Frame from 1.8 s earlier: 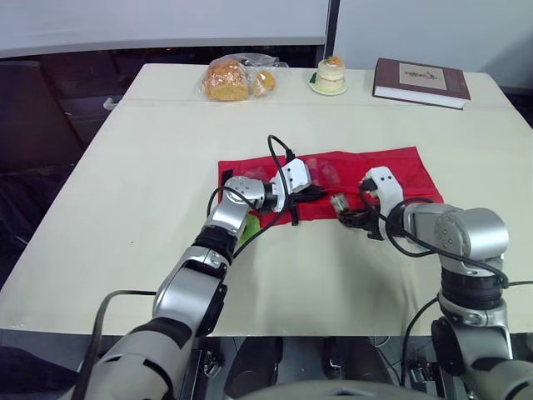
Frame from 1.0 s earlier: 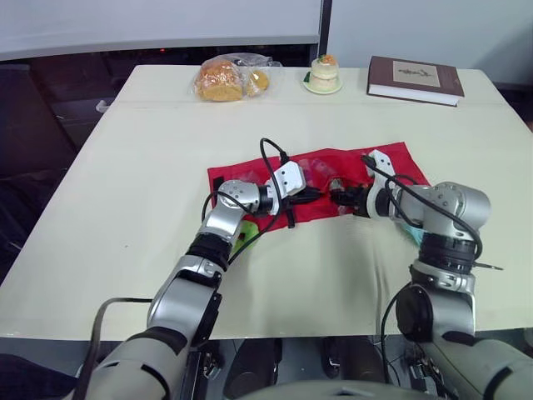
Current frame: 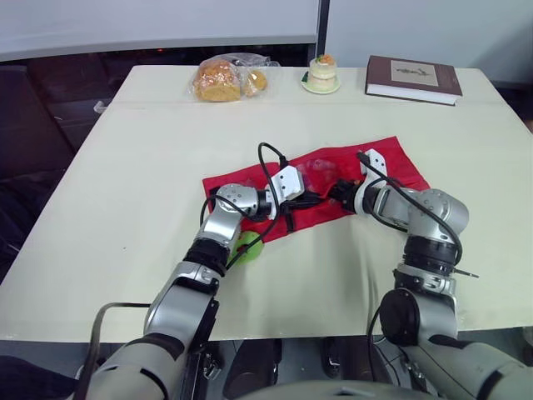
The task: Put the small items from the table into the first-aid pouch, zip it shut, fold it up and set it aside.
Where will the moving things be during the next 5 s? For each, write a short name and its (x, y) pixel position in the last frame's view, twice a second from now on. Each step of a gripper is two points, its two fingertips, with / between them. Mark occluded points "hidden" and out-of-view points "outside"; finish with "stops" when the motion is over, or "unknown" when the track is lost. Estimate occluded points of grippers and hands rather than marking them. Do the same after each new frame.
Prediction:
red first-aid pouch: (316, 188) (318, 189) (321, 191) (322, 192) (322, 192) (321, 192) (309, 192) (286, 192) (275, 191) (263, 187) (261, 185)
small clear bottle: (330, 187) (332, 195) (334, 198) (328, 198) (325, 193) (323, 189) (312, 187) (290, 188) (279, 184) (267, 181) hidden
green donut zipper pull: (243, 247) (242, 248) (242, 248) (242, 248) (242, 249) (242, 251) (224, 245) (195, 243) (182, 237) (168, 230) (165, 225)
left gripper: (323, 197)/(323, 200) (323, 198)/(323, 202) (324, 199)/(324, 202) (325, 201)/(325, 204) (324, 201)/(324, 204) (323, 201)/(323, 204) (306, 200)/(306, 203) (281, 202)/(281, 205) (272, 198)/(272, 200) (256, 191)/(258, 200) (272, 184)/(277, 201)
right gripper: (327, 195)/(337, 182) (336, 210)/(341, 208) (347, 208)/(351, 205) (336, 202)/(341, 200) (333, 201)/(338, 198) (330, 200)/(335, 197) (382, 209)/(387, 205) (426, 242)/(456, 221) (425, 255)/(458, 226) (418, 257)/(449, 223) (412, 253)/(443, 219)

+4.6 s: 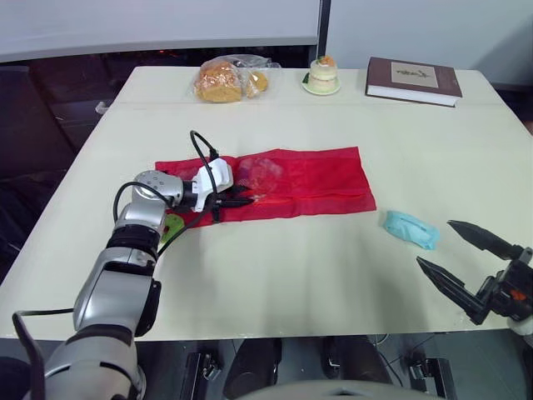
red first-aid pouch: (261, 187) (262, 185) (262, 183) (264, 181) (265, 181) (268, 182) (276, 182) (284, 185) (293, 188) (300, 190) (302, 192)
light blue folded mask: (411, 229) (413, 230) (415, 231) (416, 232) (417, 232) (417, 233) (418, 237) (405, 224) (393, 212) (382, 201) (382, 195)
green donut zipper pull: (165, 228) (165, 224) (164, 220) (164, 217) (167, 217) (170, 217) (177, 217) (185, 218) (194, 220) (201, 221) (203, 222)
left gripper: (252, 189)/(255, 200) (277, 183)/(282, 201) (301, 176)/(310, 202) (322, 172)/(333, 201) (331, 179)/(336, 194) (340, 185)/(340, 188) (348, 184)/(348, 188) (358, 187)/(358, 190) (367, 190)/(367, 193) (376, 190)/(376, 195) (380, 184)/(382, 196)
right gripper: (416, 257)/(447, 222) (410, 252)/(442, 219) (404, 247)/(438, 216) (401, 243)/(434, 214) (408, 246)/(435, 218) (415, 248)/(434, 223) (421, 240)/(427, 233) (403, 227)/(410, 221) (385, 215)/(393, 208) (372, 206)/(380, 199) (380, 209)/(386, 204)

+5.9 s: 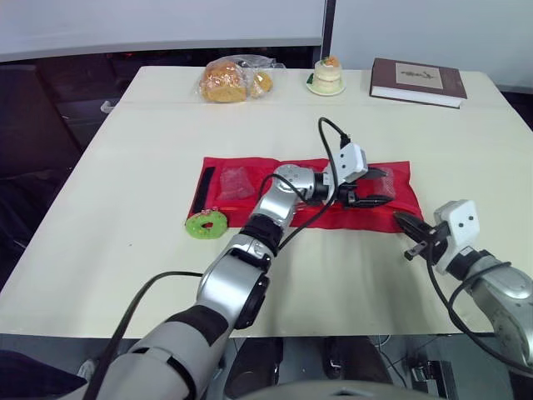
red first-aid pouch: (306, 195) (306, 195) (311, 194) (308, 195) (307, 195) (305, 194) (365, 213) (388, 218) (390, 218) stops
small clear bottle: hidden (310, 188) (313, 188) (310, 188) (309, 188) (307, 188) (367, 208) (391, 212) (391, 212) (393, 212) (396, 213)
light blue folded mask: (382, 184) (383, 184) (388, 186) (385, 186) (385, 186) (381, 185) (441, 201) (463, 204) (465, 205) (467, 206) (470, 208)
green donut zipper pull: (207, 224) (207, 224) (210, 223) (208, 223) (208, 223) (205, 223) (267, 250) (292, 258) (292, 258) (295, 258) (298, 259)
left gripper: (387, 173)/(394, 198) (299, 193)/(305, 227) (211, 213)/(227, 244) (186, 220)/(206, 249) (204, 206)/(221, 242) (219, 197)/(233, 238) (239, 204)/(249, 249) (247, 208)/(254, 253) (229, 211)/(247, 240) (234, 215)/(255, 236) (270, 216)/(287, 223)
right gripper: (393, 214)/(397, 212) (402, 225)/(422, 216) (411, 245)/(440, 227) (436, 259)/(466, 238) (405, 238)/(435, 229) (398, 227)/(410, 225) (471, 243)/(477, 240) (481, 250)/(489, 245) (466, 233)/(505, 217) (415, 259)/(439, 226) (409, 262)/(430, 224)

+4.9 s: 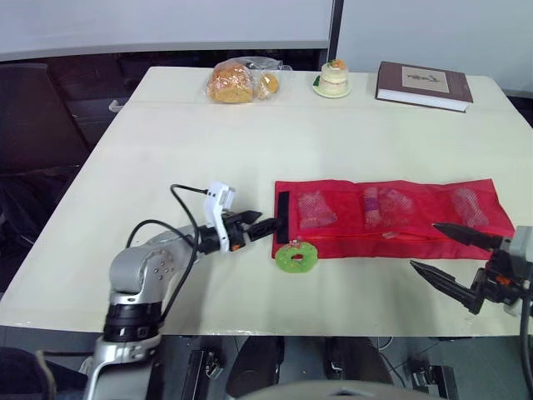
red first-aid pouch: (393, 220) (395, 221) (394, 218) (396, 214) (395, 211) (386, 209) (358, 205) (326, 203) (314, 200) (303, 201) (313, 201)
small clear bottle: (396, 213) (398, 214) (397, 211) (397, 205) (398, 203) (388, 201) (360, 199) (327, 199) (316, 196) (308, 195) (317, 194)
light blue folded mask: (470, 208) (471, 208) (470, 206) (470, 205) (469, 204) (460, 200) (433, 196) (402, 196) (389, 192) (380, 189) (391, 191)
green donut zipper pull: (297, 258) (303, 262) (302, 260) (301, 250) (302, 243) (313, 241) (366, 244) (440, 238) (457, 221) (442, 227) (453, 232)
left gripper: (262, 213)/(282, 222) (298, 227)/(306, 228) (297, 224)/(301, 225) (297, 215)/(301, 216) (298, 212)/(302, 212) (288, 211)/(292, 211) (259, 210)/(263, 210) (228, 211)/(232, 211) (217, 212)/(221, 212) (208, 212)/(212, 211) (200, 166)/(222, 185)
right gripper: (410, 261)/(431, 224) (405, 266)/(426, 223) (376, 270)/(391, 224) (312, 277)/(316, 233) (301, 280)/(298, 243) (312, 257)/(313, 242) (372, 254)/(374, 245) (446, 247)/(450, 241) (464, 230)/(469, 223) (453, 240)/(489, 223) (408, 239)/(441, 232)

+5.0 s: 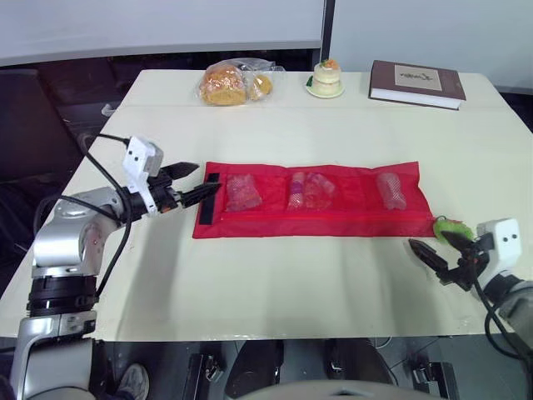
red first-aid pouch: (313, 201) (310, 200) (305, 200) (296, 199) (315, 202) (351, 202) (315, 208) (311, 207) (312, 206) stops
small clear bottle: (317, 194) (314, 194) (308, 193) (297, 192) (319, 195) (358, 198) hidden hidden hidden hidden hidden
light blue folded mask: (391, 191) (387, 190) (380, 188) (369, 187) (394, 190) (413, 177) hidden hidden hidden hidden hidden
green donut zipper pull: (453, 232) (450, 226) (443, 222) (429, 220) (451, 221) (480, 179) (346, 189) (309, 208) (310, 208) stops
left gripper: (200, 166)/(222, 185) (245, 187)/(250, 224) (272, 200)/(268, 247) (272, 202)/(269, 249) (274, 194)/(272, 240) (272, 187)/(272, 233) (269, 186)/(271, 230) (250, 199)/(261, 232) (233, 215)/(251, 228) (257, 218)/(263, 219) (252, 223)/(257, 223)
right gripper: (408, 239)/(441, 232) (408, 232)/(437, 230) (403, 225)/(424, 225) (389, 215)/(397, 215) (426, 219)/(433, 217) (455, 185)/(461, 182) (340, 211)/(349, 196) (339, 223)/(353, 189) (357, 214)/(370, 170) (351, 217)/(361, 168) (348, 219)/(356, 169)

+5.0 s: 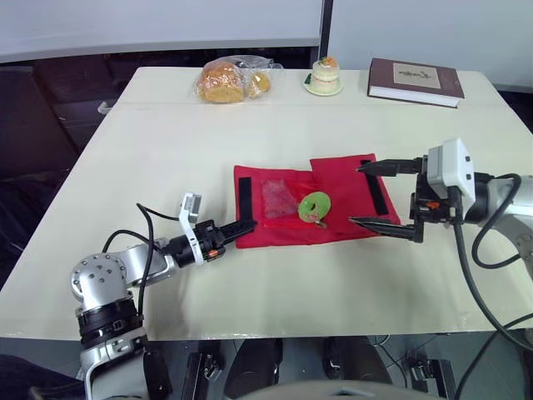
red first-aid pouch: (315, 203) (271, 220) (269, 212) (283, 205) (309, 207) (320, 210) (327, 213) stops
green donut zipper pull: (314, 208) (270, 227) (268, 221) (281, 225) (297, 232) (305, 237) (311, 242) stops
left gripper: (252, 223)/(257, 223) (203, 238)/(207, 238) (207, 212)/(211, 213) (244, 195)/(248, 197) (296, 200)/(300, 202) (322, 214)/(326, 217) (340, 229)/(345, 234) (343, 221)/(345, 235) (345, 221)/(345, 233) (356, 207)/(357, 215) (366, 197)/(366, 200)
right gripper: (348, 219)/(356, 169) (334, 217)/(343, 171) (315, 211)/(319, 200) (309, 212)/(311, 209) (311, 211)/(313, 207) (364, 221)/(374, 203) (431, 233)/(451, 199) (430, 237)/(450, 202) stops

